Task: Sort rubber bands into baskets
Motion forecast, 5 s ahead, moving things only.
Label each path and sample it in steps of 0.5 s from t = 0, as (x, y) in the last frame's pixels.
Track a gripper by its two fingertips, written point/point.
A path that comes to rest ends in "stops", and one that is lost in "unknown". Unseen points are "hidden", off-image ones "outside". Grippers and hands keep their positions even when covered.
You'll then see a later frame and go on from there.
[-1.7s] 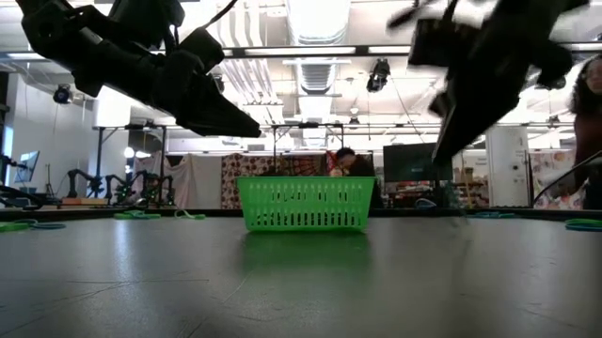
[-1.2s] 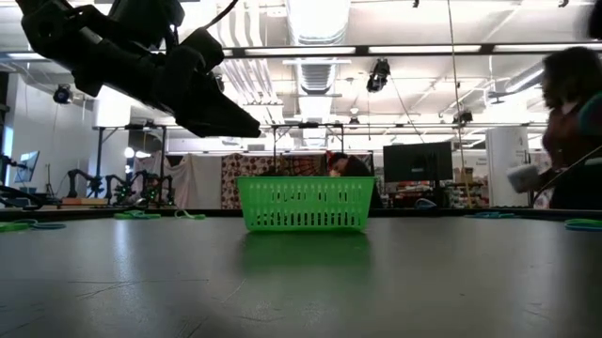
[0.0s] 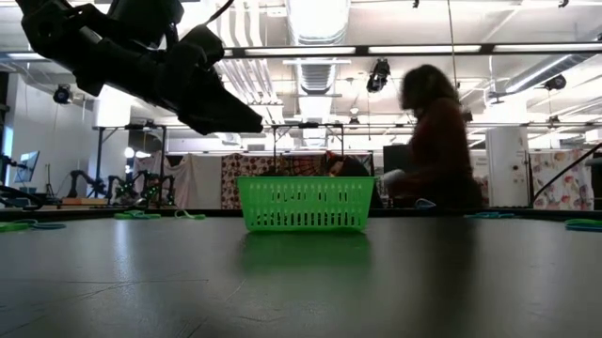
blue rubber band: (488, 215) (488, 215) (488, 215) (488, 215) (488, 215) (488, 215) (488, 215) (493, 212) (491, 188) (486, 164) (439, 101)
left gripper: (262, 118)/(262, 129) (262, 116)/(263, 127) (269, 107)/(269, 119) (278, 106)/(277, 116) (274, 115)/(271, 126) (263, 117)/(263, 132) stops
right gripper: outside outside outside (510, 171)/(524, 165) (494, 206)/(510, 200) (476, 217)/(493, 213) (484, 219)/(490, 218) (505, 207)/(510, 206) (490, 161)/(495, 160) (477, 118)/(481, 118) (434, 54)/(439, 58)

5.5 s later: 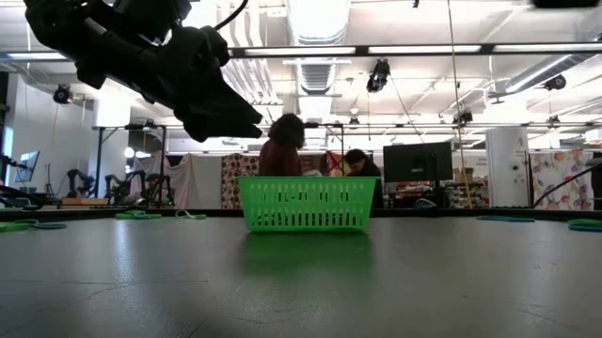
left gripper: (262, 118)/(262, 134) (266, 117)/(263, 130) (274, 100)/(270, 114) (278, 92)/(275, 106) (277, 85)/(275, 103) (273, 54)/(276, 83) (253, 21)/(265, 62) (260, 80)/(271, 116) (262, 96)/(273, 129) (258, 107)/(269, 136) (257, 107)/(269, 136)
right gripper: outside outside outside outside outside outside (585, 139)/(597, 138) (548, 186)/(557, 183) (514, 214)/(529, 209) (515, 223)/(525, 221) (519, 222)/(524, 221)

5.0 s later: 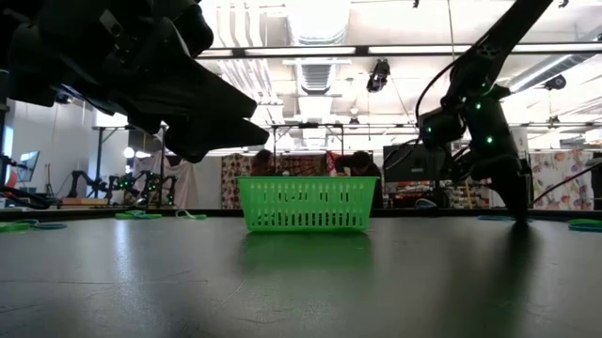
blue rubber band: (505, 219) (522, 204) (538, 190) hidden hidden hidden hidden hidden hidden hidden hidden
left gripper: (257, 107)/(269, 136) (257, 107)/(269, 137) (258, 107)/(269, 137) (260, 102)/(271, 133) (263, 95)/(275, 125) (262, 96)/(274, 126) (262, 98)/(274, 127) (262, 98)/(274, 127) (262, 98)/(274, 127) (260, 101)/(273, 129) (258, 107)/(271, 134)
right gripper: (519, 222)/(524, 221) (531, 182)/(537, 180) (543, 142)/(551, 140) outside outside outside outside outside outside outside outside

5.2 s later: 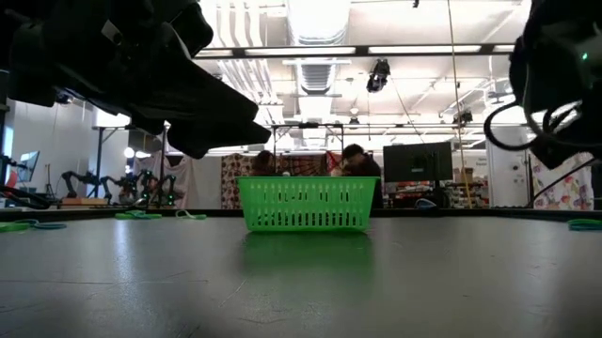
left gripper: (258, 109)/(271, 135) (258, 109)/(270, 137) (258, 110)/(270, 137) (258, 110)/(270, 138) (258, 111)/(269, 139) (258, 111)/(269, 139) (258, 111)/(269, 139) (258, 111)/(269, 139) (220, 110)/(228, 130) (173, 115)/(176, 124) (155, 162)/(145, 168)
right gripper: outside outside outside outside outside outside outside outside outside (582, 63)/(587, 67) (483, 63)/(488, 67)

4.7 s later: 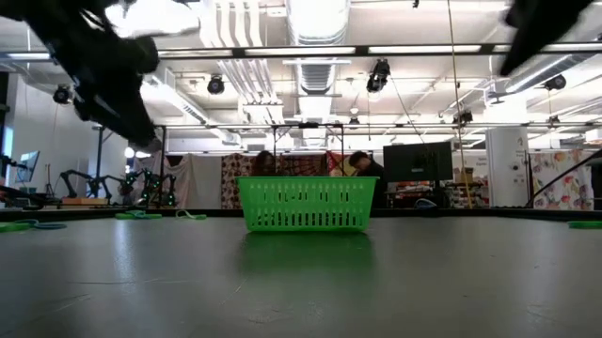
blue rubber band: (137, 214) (137, 214) (137, 214) (139, 209) (141, 205) (143, 200) (153, 180) (230, 146) (442, 99) (446, 180) (406, 232)
left gripper: (158, 144)/(150, 150) (153, 175)/(141, 180) (149, 206)/(131, 210) (153, 198)/(140, 202) (157, 191)/(148, 193) (161, 183)/(157, 184) (156, 128)/(151, 131) (222, 58)/(217, 65) (372, 21)/(365, 32) (366, 64)/(359, 72) (363, 175)/(355, 181)
right gripper: (499, 71)/(504, 75) (472, 57)/(477, 62) (444, 43)/(450, 49) (443, 45)/(449, 51) (441, 46)/(448, 53) (440, 48)/(447, 54) (441, 47)/(448, 54) (440, 73)/(483, 66) (385, 44)/(392, 53) (410, 78)/(418, 87) (422, 141)/(452, 139)

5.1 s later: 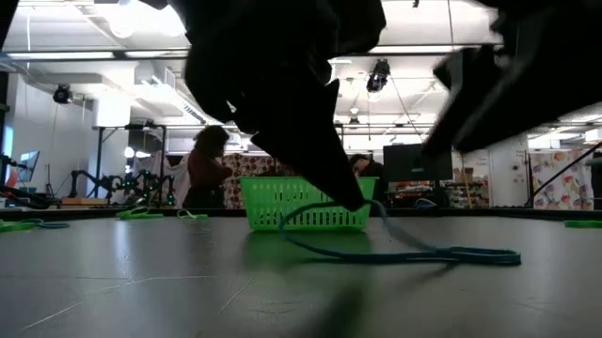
blue rubber band: (395, 240) (393, 252) (392, 254) (376, 214) hidden hidden hidden hidden hidden hidden hidden
left gripper: (363, 202)/(355, 208) (297, 196)/(290, 206) (269, 137)/(267, 155) (256, 101)/(259, 123) (247, 95)/(243, 115) (191, 128)/(177, 140) (114, 153)/(100, 158) (67, 163)/(59, 168) (47, 207)/(39, 210) (39, 226)/(32, 229) (40, 231)/(36, 233)
right gripper: (423, 156)/(459, 150) (411, 229)/(443, 245) (419, 250)/(430, 262) (426, 176)/(433, 184) outside outside outside outside outside outside outside

